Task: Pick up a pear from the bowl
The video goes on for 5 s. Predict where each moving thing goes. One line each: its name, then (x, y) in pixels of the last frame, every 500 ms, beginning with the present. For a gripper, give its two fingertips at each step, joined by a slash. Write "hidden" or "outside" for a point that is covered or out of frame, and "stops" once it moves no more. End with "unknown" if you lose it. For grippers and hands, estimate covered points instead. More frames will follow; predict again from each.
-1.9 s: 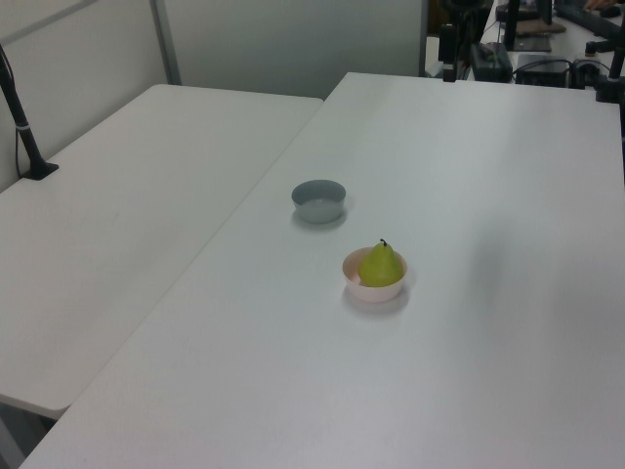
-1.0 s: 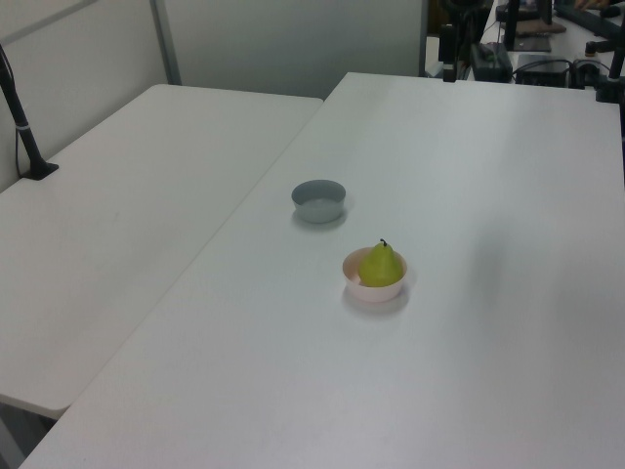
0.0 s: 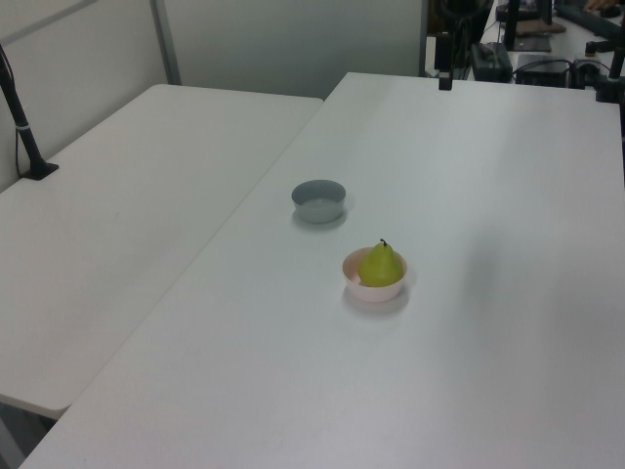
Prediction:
gripper: (457, 70)/(445, 91) (447, 89)/(438, 111) (414, 139)/(405, 162) (399, 176)/(392, 203) (390, 217)/(384, 247) (387, 236)/(378, 267) (388, 251)/(380, 283) (385, 254)/(377, 286) stops

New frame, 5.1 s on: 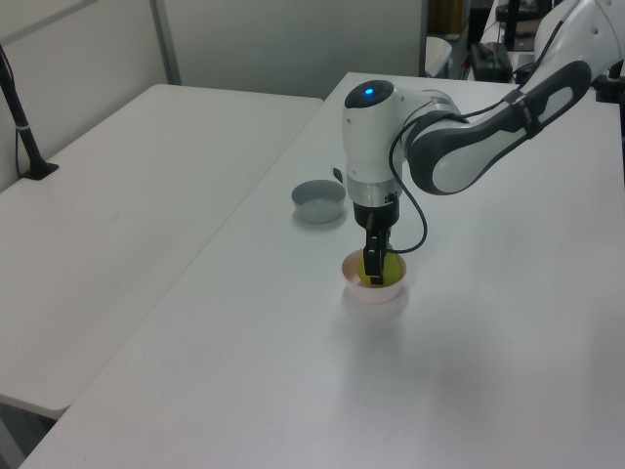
green pear: (379, 265) (379, 246) (385, 209) (401, 156) (413, 123) (414, 140) (405, 167) (400, 180) stops
gripper: (383, 255)/(377, 282) (382, 242)/(375, 268) (389, 197)/(381, 222) (402, 147)/(397, 170) (419, 110)/(414, 130) (418, 136)/(412, 155) (408, 165)/(402, 184) (405, 174)/(399, 193) (407, 145)/(399, 168) (439, 75)/(430, 96) (455, 61)/(443, 81)

